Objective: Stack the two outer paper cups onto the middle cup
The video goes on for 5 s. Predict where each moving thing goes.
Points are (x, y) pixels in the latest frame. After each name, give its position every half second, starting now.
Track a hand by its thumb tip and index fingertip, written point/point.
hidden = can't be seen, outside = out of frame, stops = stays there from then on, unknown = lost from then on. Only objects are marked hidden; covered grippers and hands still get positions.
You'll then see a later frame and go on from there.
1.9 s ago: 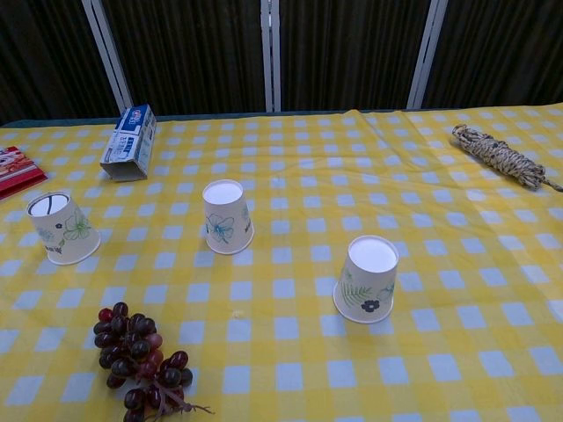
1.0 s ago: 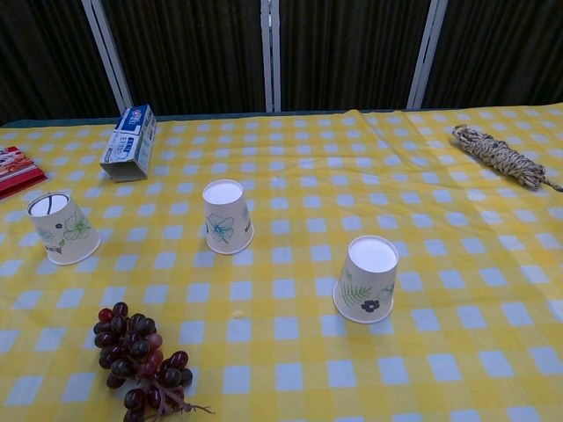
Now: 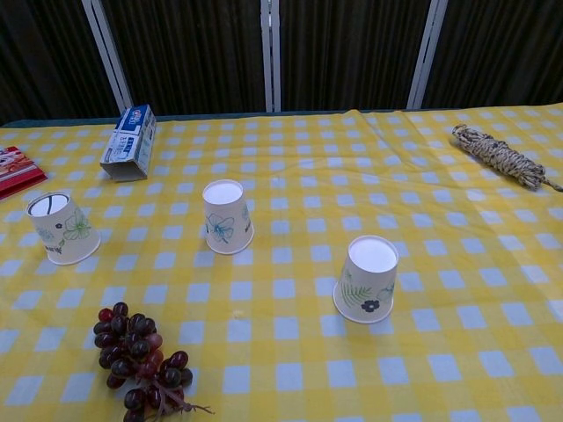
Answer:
paper cup with green flower: (64, 229) (64, 229) (64, 229) (64, 229) (64, 223) (85, 180) (152, 121) (209, 150) (219, 163) (225, 199) (226, 207)
left robot hand: outside outside (0, 199)/(26, 156) (28, 220)/(60, 176) (43, 223)/(74, 187) (66, 179)/(92, 144) (134, 119)/(157, 80) (194, 147)/(218, 114) (205, 161)/(230, 130) (205, 177)/(242, 122) (168, 173)/(210, 95)

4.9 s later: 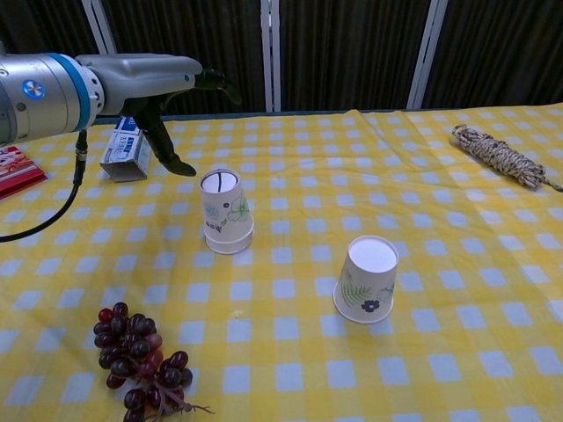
paper cup with fern print: (366, 280) (366, 280) (366, 280) (366, 280) (366, 280) (366, 280) (367, 279) (364, 270) (343, 214) (289, 135) (241, 141)
left robot hand: (195, 173)/(238, 103) (61, 172)/(97, 64) outside outside outside outside outside outside outside outside outside
right robot hand: outside outside outside (482, 231)/(434, 142) (342, 280)/(306, 207) (369, 281)/(333, 213) (371, 281)/(343, 231) (368, 272)/(347, 237) (347, 215)/(327, 180) (291, 134)/(273, 98) (240, 140)/(225, 104)

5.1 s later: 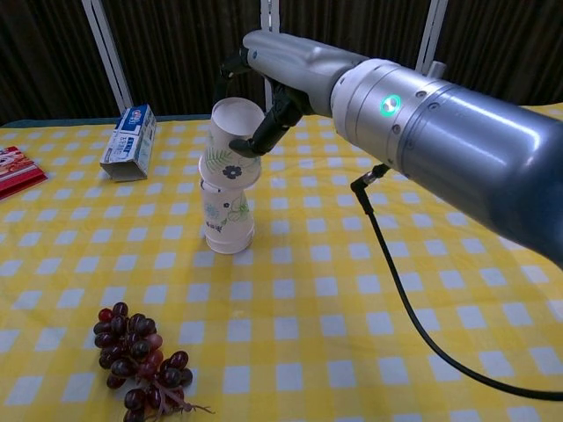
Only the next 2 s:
paper cup with fern print: (232, 144) (214, 153) (214, 168) (228, 204) (228, 204)
right robot hand: (230, 144)/(216, 107) (208, 155)/(194, 118) (207, 162)/(191, 117) (258, 153)/(235, 82) (381, 163)/(356, 81)

